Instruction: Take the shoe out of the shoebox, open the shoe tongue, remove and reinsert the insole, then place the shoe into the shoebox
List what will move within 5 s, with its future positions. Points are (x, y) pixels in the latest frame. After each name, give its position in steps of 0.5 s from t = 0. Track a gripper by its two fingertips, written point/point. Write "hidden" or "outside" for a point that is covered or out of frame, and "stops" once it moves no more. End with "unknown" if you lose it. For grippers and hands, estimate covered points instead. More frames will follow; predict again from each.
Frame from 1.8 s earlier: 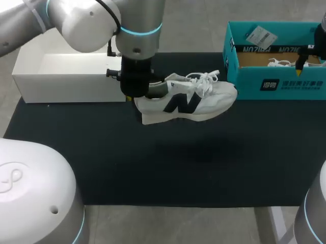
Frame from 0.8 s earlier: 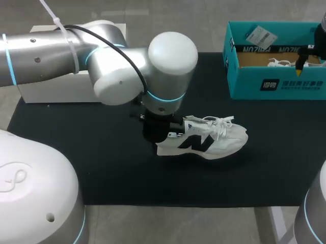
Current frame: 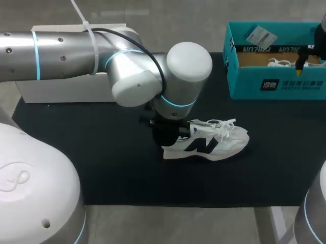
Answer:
robot's left gripper: (160, 137)/(158, 136) (156, 139)/(153, 139) (160, 138)/(148, 136) (164, 122)/(137, 126) (160, 108)/(135, 121) (152, 103)/(130, 119) (153, 102)/(130, 118) (148, 81)/(132, 102) (142, 96)/(135, 117) (140, 113)/(140, 132) (140, 125)/(140, 144)

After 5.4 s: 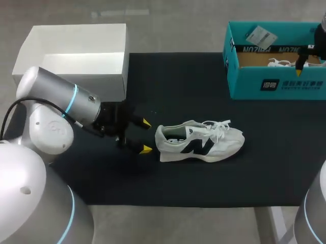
robot's left gripper: (148, 129)/(149, 150) (161, 132)/(163, 152) (165, 136)/(166, 155) (166, 137)/(167, 154) (163, 136)/(164, 153) (162, 136)/(161, 152) stops
robot's right gripper: (298, 75)/(324, 78) (298, 75)/(324, 78) (298, 75)/(324, 78) (298, 75)/(324, 78) (298, 75)/(324, 78) (298, 75)/(324, 78) (298, 75)/(324, 78) (298, 75)/(324, 78) (278, 86)/(305, 92) (257, 95)/(284, 100) (230, 107)/(258, 111)

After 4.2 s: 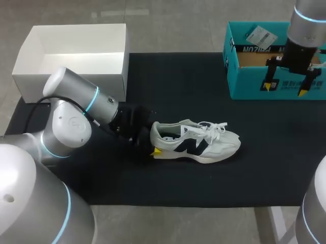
robot's right gripper: (270, 89)/(296, 94) (247, 98)/(275, 103) (219, 113)/(247, 118) (198, 123)/(227, 128) (183, 128)/(211, 132) (179, 129)/(205, 132) (177, 131)/(203, 131) (183, 133)/(203, 131) (188, 132)/(208, 129) (204, 127)/(207, 126) (220, 126)/(221, 126)

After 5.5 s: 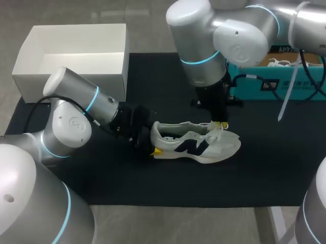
robot's right gripper: (223, 127)/(224, 127) (223, 127)/(224, 127) (223, 127)/(224, 127) (222, 126)/(223, 126) (228, 122)/(229, 122) (229, 131)/(231, 131) (223, 133)/(243, 137) (219, 126)/(245, 131) (215, 110)/(243, 113) (207, 106)/(234, 101) (206, 114)/(226, 101)

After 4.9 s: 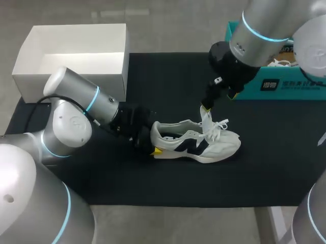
robot's right gripper: (207, 110)/(229, 98) (208, 128)/(219, 108) (208, 130)/(211, 106) (204, 125)/(208, 103) (183, 119)/(184, 115) (180, 116)/(180, 116) (182, 129)/(182, 129) (191, 132)/(191, 132) (188, 142)/(188, 142) (184, 140)/(184, 140) (187, 139)/(188, 137)

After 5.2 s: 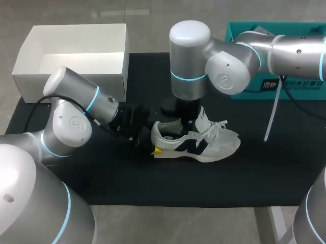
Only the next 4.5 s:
black insole with white logo: (195, 143) (194, 144) (194, 145) (194, 144) (195, 143) (192, 137) (186, 126) (177, 113) (171, 98) (170, 85)
robot's right gripper: (188, 139)/(189, 135) (188, 144)/(190, 137) (187, 147)/(188, 143) (188, 146)/(188, 145) (192, 142)/(193, 141) (195, 135)/(195, 134) (190, 126)/(190, 125) (180, 111)/(180, 111) (173, 93)/(173, 92) (170, 79)/(170, 79)

